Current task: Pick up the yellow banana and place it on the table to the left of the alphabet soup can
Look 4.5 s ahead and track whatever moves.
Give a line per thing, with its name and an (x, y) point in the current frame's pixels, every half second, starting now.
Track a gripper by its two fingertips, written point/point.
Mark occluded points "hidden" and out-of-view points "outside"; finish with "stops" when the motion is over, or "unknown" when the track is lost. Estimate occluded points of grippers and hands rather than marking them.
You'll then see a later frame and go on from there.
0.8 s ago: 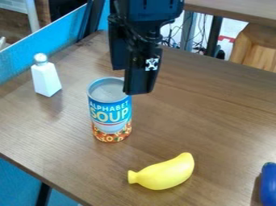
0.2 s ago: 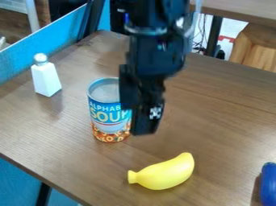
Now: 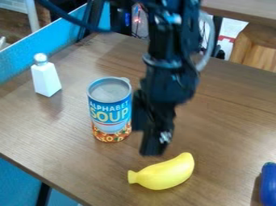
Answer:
yellow banana: (164, 173) (164, 173) (164, 172) (149, 123) (79, 52) (48, 45) (43, 81) (38, 117) (34, 126) (32, 128)
black robot gripper: (141, 130)/(151, 155) (153, 159)/(161, 186) (156, 166)/(163, 192) (140, 121)/(146, 146) (73, 51)/(84, 71) (43, 44)/(55, 62) (38, 79)/(49, 95) (32, 113)/(43, 129) (24, 119)/(39, 131) (33, 73)/(49, 86)

